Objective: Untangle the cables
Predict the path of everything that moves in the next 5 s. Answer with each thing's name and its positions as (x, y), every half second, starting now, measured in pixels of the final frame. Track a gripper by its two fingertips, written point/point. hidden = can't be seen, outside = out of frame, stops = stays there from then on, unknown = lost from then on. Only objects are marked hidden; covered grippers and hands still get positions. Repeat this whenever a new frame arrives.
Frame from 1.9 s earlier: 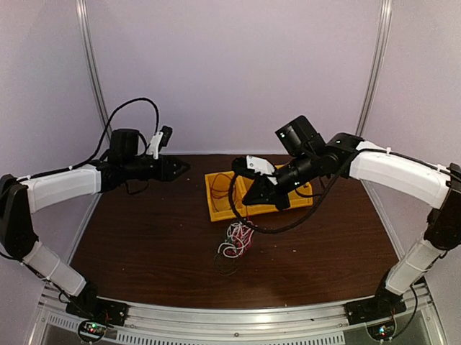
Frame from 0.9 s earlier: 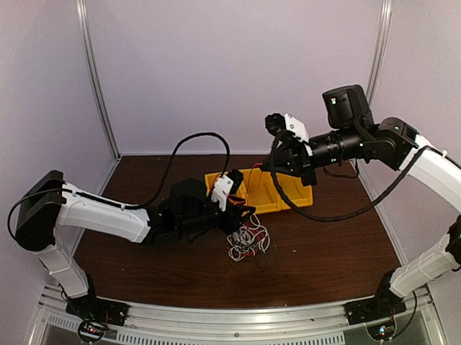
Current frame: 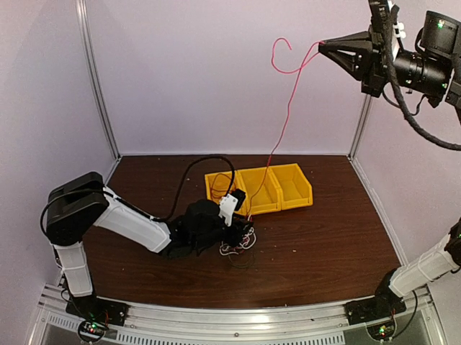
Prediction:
thin red cable: (285, 119) (294, 114) (305, 117) (313, 149) (306, 207) (297, 240) (295, 245) (295, 245) (291, 240) (283, 230) (281, 216)
robot's left gripper: (243, 217)/(252, 223) (242, 220)/(252, 226) (241, 223)/(251, 230) (241, 216)/(250, 224) (247, 200)/(257, 210) (232, 207)/(244, 215) (218, 222)/(228, 230) (226, 217)/(237, 225) (229, 219)/(240, 227) (241, 222)/(251, 230) (246, 225)/(254, 231)
robot's right gripper: (319, 47)/(319, 47) (340, 17)/(340, 16) outside (348, 42)/(348, 42) (336, 147)/(336, 147) (330, 211)/(339, 196) (285, 228)/(287, 214) (263, 240)/(265, 228) (258, 237)/(259, 231) (258, 224)/(258, 224) (262, 182)/(262, 182)

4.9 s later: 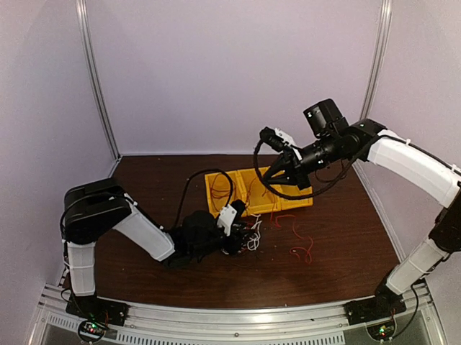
thin red cable: (279, 218) (291, 200) (304, 198) (299, 206) (297, 211) (297, 212) (295, 215) (293, 202) (295, 214) (293, 233) (290, 248)
robot's left gripper: (246, 225)/(254, 231) (247, 226)/(254, 232) (249, 212)/(259, 223) (268, 183)/(277, 192) (283, 173)/(290, 177) (279, 171)/(284, 173) (283, 164)/(289, 166) (247, 150)/(253, 149) (187, 136)/(196, 133) (213, 174)/(223, 178) (251, 187)/(260, 195)
robot's right gripper: (262, 182)/(262, 182) (290, 132)/(290, 131) (308, 150)/(308, 150) (305, 164)/(305, 163) (305, 169)/(305, 169) (304, 174)/(304, 174) (301, 181)/(301, 181) (302, 186)/(302, 186) (305, 188)/(305, 188) (309, 212)/(309, 209) (320, 227)/(323, 213)

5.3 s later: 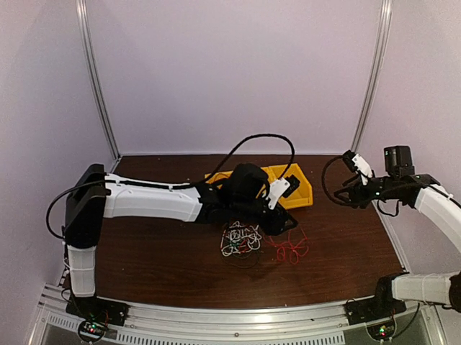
thin red cable: (290, 248) (290, 248) (290, 248) (288, 248) (286, 249) (280, 215) (259, 195) (225, 186) (225, 189) (227, 189) (225, 193)
robot's left gripper: (287, 216)/(296, 225) (291, 233)/(296, 248) (296, 238)/(298, 254) (295, 247)/(296, 253) (292, 249)/(292, 250) (303, 206)/(303, 207) (246, 151)/(246, 151) (228, 165)/(228, 165) (234, 172)/(235, 172) (236, 181)/(237, 181) (222, 189)/(223, 190)
robot's right gripper: (334, 194)/(342, 185) (336, 190)/(346, 182) (336, 189)/(346, 181) (336, 189)/(346, 181) (337, 189)/(347, 181) (342, 185)/(353, 179) stops

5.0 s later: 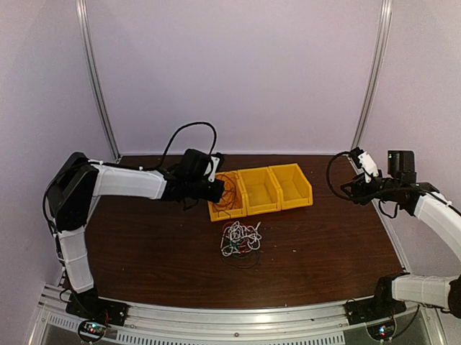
robot's left gripper: (222, 189)/(223, 190) (218, 193)/(218, 193) (219, 192)/(220, 192) (224, 190)/(225, 191) (223, 190)/(228, 191) (211, 169)/(224, 173) (209, 159)/(221, 166) (200, 154)/(212, 161) (189, 147)/(203, 153) stops
robot's right gripper: (341, 187)/(353, 180) (341, 188)/(352, 181) (340, 189)/(351, 182) (340, 190)/(351, 182) (339, 191)/(350, 183) (339, 191)/(350, 184) (330, 180)/(337, 172) (267, 195)/(268, 189) (248, 219)/(250, 215) (243, 223)/(245, 220) (242, 225)/(244, 222)

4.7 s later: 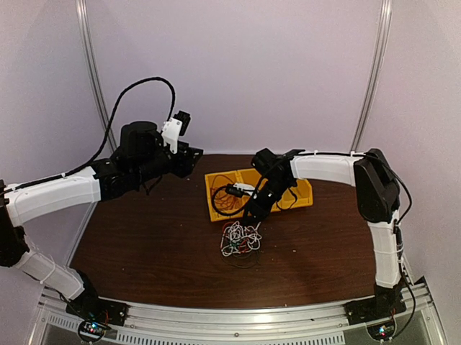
thick red cable: (238, 239) (238, 239) (240, 237) (245, 224) (250, 216) (252, 210) (251, 203) (260, 173) (296, 152) (305, 152) (298, 152)
white cable: (241, 239) (241, 239) (241, 239) (245, 234) (249, 228) (251, 223) (253, 226) (245, 229) (238, 240) stops
thin dark green cable: (242, 255) (242, 255) (242, 255) (240, 248) (242, 243) (243, 239) (244, 241) (236, 246) (232, 252) stops
robot's left gripper: (188, 146)/(202, 152) (188, 146)/(202, 152) (188, 146)/(202, 152) (193, 150)/(206, 157) (219, 172)/(228, 187) (224, 189)/(241, 202) (231, 189)/(250, 193) (228, 203)/(247, 205) (213, 220)/(232, 223) (201, 211)/(220, 215) (201, 180)/(226, 189)
robot's right gripper: (243, 226)/(245, 222) (242, 227)/(244, 224) (242, 225)/(242, 225) (245, 207)/(245, 207) (252, 189)/(252, 189) (252, 189)/(252, 189) (251, 188)/(251, 188) (272, 132)/(272, 131) (325, 75)/(324, 74) (339, 71)/(339, 70) (323, 97)/(323, 97)

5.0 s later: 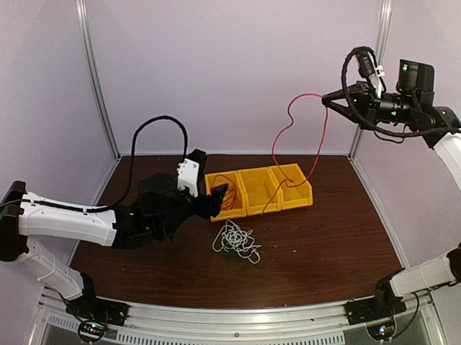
thick red cable: (297, 152) (300, 204) (312, 237) (313, 241) (313, 243) (313, 243) (310, 244) (308, 244) (301, 237) (294, 229) (289, 222)
robot's left gripper: (203, 176)/(227, 186) (231, 167)/(251, 183) (266, 193)/(281, 209) (288, 208)/(299, 220) (279, 214)/(293, 222) (276, 222)/(289, 228) (246, 202)/(262, 205) (237, 200)/(253, 202) (236, 199)/(252, 202) (247, 199)/(261, 203) (270, 209)/(281, 218)
robot's right gripper: (323, 100)/(323, 100) (322, 170)/(322, 170) (335, 211)/(335, 210) (334, 220)/(334, 220) (339, 217)/(346, 208) (338, 215)/(344, 205) (313, 251)/(314, 239) (312, 267)/(312, 256) (307, 260)/(307, 259) (306, 240)/(306, 240) (304, 229)/(304, 229)

